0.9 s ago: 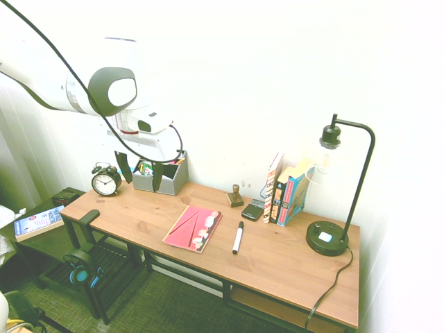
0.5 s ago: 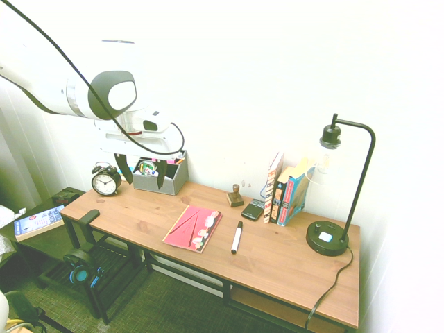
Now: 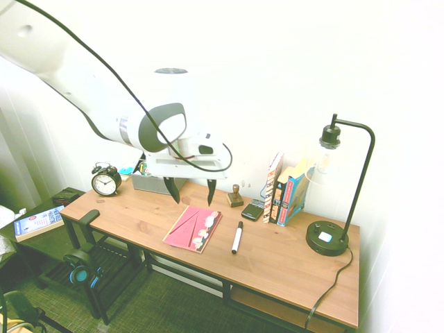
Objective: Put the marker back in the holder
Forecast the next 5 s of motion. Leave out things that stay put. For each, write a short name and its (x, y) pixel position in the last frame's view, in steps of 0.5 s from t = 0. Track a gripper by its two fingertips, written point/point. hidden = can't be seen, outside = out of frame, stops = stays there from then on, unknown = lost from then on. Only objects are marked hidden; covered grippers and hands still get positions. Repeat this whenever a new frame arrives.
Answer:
white marker with black cap: (237, 237) (237, 237) (237, 237) (236, 237) (234, 237) (228, 237) (204, 218) (153, 163) (142, 153) (149, 161) (157, 167)
robot gripper: (178, 203)/(209, 206) (213, 229)/(243, 232) (221, 244)/(248, 248) (225, 247)/(245, 250) (228, 246)/(236, 247) (222, 246)/(227, 247) (197, 223)/(202, 225) (142, 160)/(145, 166) (132, 148)/(133, 155) (139, 155)/(140, 161) (149, 160)/(149, 166)

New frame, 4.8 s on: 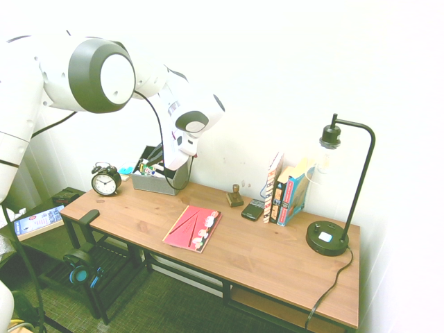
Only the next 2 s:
robot gripper: (147, 160)/(148, 166) (151, 160)/(151, 167) (148, 158)/(156, 165) (145, 156)/(161, 163) (142, 154)/(165, 162)

